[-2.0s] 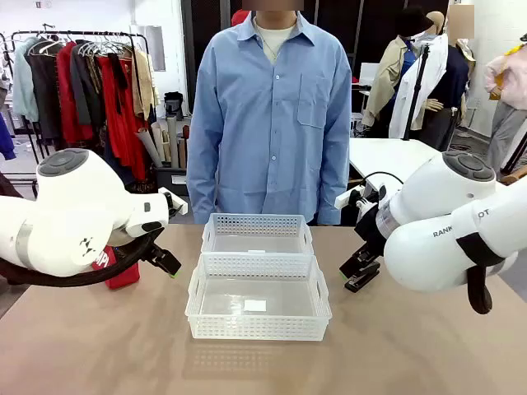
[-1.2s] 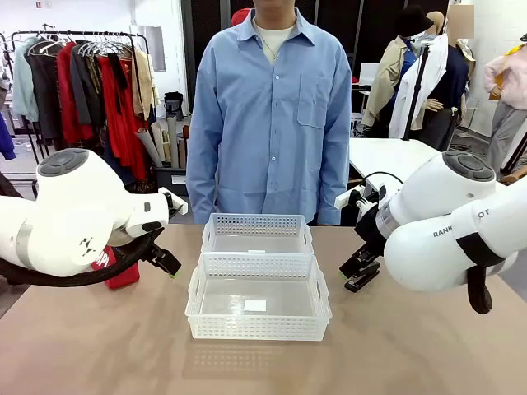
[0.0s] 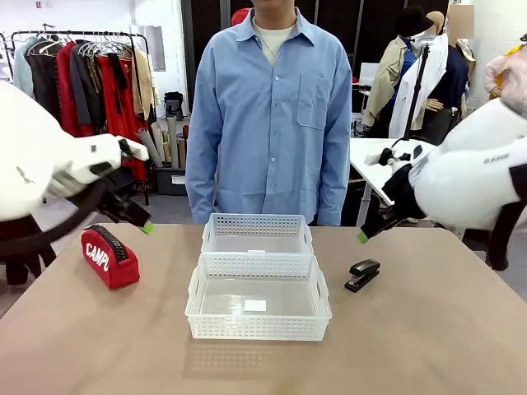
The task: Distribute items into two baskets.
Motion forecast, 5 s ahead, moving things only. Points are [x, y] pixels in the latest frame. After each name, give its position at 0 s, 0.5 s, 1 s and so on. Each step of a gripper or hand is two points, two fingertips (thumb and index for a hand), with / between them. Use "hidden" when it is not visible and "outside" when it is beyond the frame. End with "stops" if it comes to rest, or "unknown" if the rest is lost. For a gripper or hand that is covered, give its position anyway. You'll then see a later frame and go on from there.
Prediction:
human hand: outside outside outside [244, 186]/[239, 190] [225, 97]/[224, 102] [185, 156]/[160, 160] [167, 201]/[130, 206] [168, 203]/[131, 209] [165, 203]/[130, 210] [168, 205]/[133, 210] [173, 206]/[137, 211]
robot's left gripper: [147, 228]/[119, 218] [101, 198]/[77, 192] [54, 192]/[38, 184] [16, 189]/[0, 181] [15, 181]/outside [18, 177]/[4, 171] [18, 177]/[3, 170] [18, 177]/[3, 170] [22, 179]/[7, 173] [53, 180]/[32, 181] [85, 182]/[57, 188]
robot's right gripper: [388, 225]/[362, 236] [419, 199]/[395, 206] [454, 193]/[433, 192] [484, 188]/[465, 182] [498, 191]/[480, 184] stops

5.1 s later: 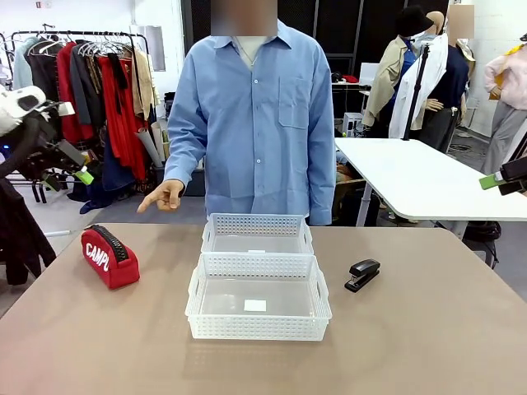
human hand: [174, 207]/[138, 211] [172, 207]/[137, 211] [172, 207]/[137, 211] [174, 206]/[138, 210] [175, 206]/[140, 210] [177, 206]/[142, 209] [191, 207]/[168, 211] [207, 208]/[200, 213] outside outside outside
robot's left gripper: [89, 183]/[60, 189] [103, 195]/[68, 203] [108, 203]/[71, 213] [109, 211]/[73, 221] [111, 222]/[75, 233] [116, 237]/[81, 249] [118, 248]/[83, 261] [117, 250]/[88, 261] [110, 256]/[99, 260] [106, 257]/[104, 258] [106, 257]/[104, 258]

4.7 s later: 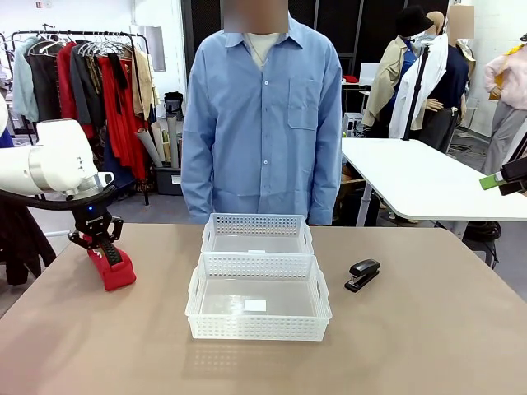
red zippered pouch: [110, 261] [110, 261] [110, 261] [108, 229] [105, 201] [95, 194] [89, 191] [88, 189] stops
human hand: outside outside outside outside outside outside outside outside outside [273, 173]/[261, 178] [271, 181]/[256, 190]
robot's left gripper: [106, 257]/[104, 258] [106, 257]/[104, 258] [107, 256]/[104, 257] [114, 226]/[111, 226] [113, 199]/[111, 198] [99, 197]/[98, 196] [99, 186]/[98, 185] stops

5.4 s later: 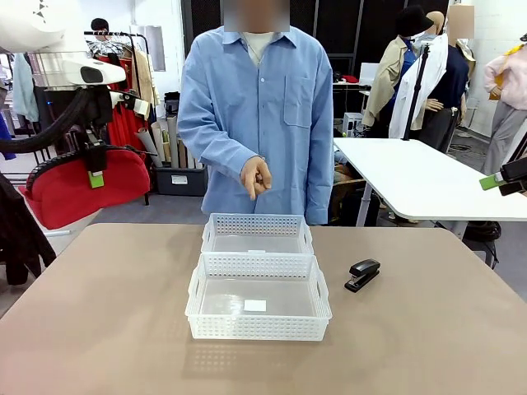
red zippered pouch: [86, 187] [86, 187] [86, 187] [94, 202] [102, 218] [119, 224] [140, 226] [157, 239] [172, 253] [142, 255] [58, 245]
human hand: [268, 187]/[253, 199] [266, 181]/[251, 194] [263, 176]/[249, 188] [268, 178]/[253, 190] [272, 180]/[258, 191] [273, 181]/[259, 192] [271, 181]/[258, 192] [274, 170]/[262, 178] [284, 123]/[271, 107] [288, 84]/[269, 40] [270, 101]/[251, 65]
robot's left gripper: [98, 186]/[97, 185] [98, 186]/[97, 185] [98, 186]/[97, 185] [101, 195]/[100, 194] [113, 220]/[113, 219] [126, 225]/[127, 224] [149, 229]/[150, 227] [166, 243]/[167, 242] [180, 260]/[182, 258] [156, 251]/[157, 250] [66, 249]/[68, 247]

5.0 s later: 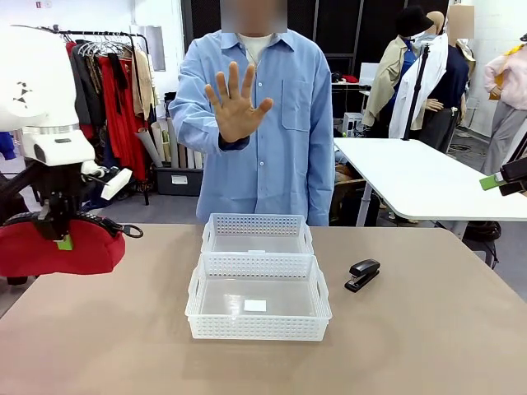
red zippered pouch: [58, 245] [61, 244] [63, 244] [63, 244] [63, 244] [63, 244] [63, 244] [63, 244] [87, 230] [124, 217] [153, 211]
human hand: [270, 101]/[251, 65] [269, 106]/[252, 72] [273, 110]/[256, 77] [275, 116]/[262, 87] [274, 152]/[261, 146] [271, 178]/[256, 193] [267, 182]/[252, 203] [264, 182]/[251, 203] [264, 182]/[251, 202] [266, 183]/[251, 204] [270, 183]/[254, 205]
robot's left gripper: [66, 249]/[68, 247] [72, 249]/[74, 247] [70, 249]/[72, 247] [70, 249]/[72, 247] [70, 249]/[72, 247] [70, 249]/[72, 247] [70, 249]/[72, 247] [71, 249]/[73, 247] [94, 235]/[96, 234] [132, 220]/[134, 218] [160, 214]/[161, 213]

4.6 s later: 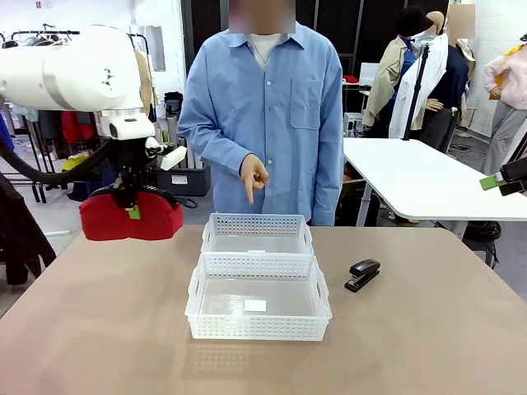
red zippered pouch: [132, 214] [158, 210] [182, 212] [205, 213] [218, 212] [229, 209] [243, 216] [248, 220] [252, 225] [252, 235] [251, 236]
human hand: [267, 183]/[251, 204] [271, 183]/[255, 205] [271, 183]/[255, 204] [271, 183]/[256, 204] [273, 183]/[257, 202] [274, 183]/[259, 201] [276, 184]/[260, 202] [273, 192]/[260, 204] [271, 198]/[259, 205] outside outside
robot's left gripper: [139, 218]/[140, 217] [165, 214]/[167, 213] [191, 214]/[192, 213] [209, 218]/[210, 217] [227, 216]/[228, 215] [233, 213]/[234, 212] [247, 219]/[247, 218] [251, 223]/[251, 222] [256, 228]/[256, 227] [255, 239]/[256, 238] [255, 240]/[255, 239]

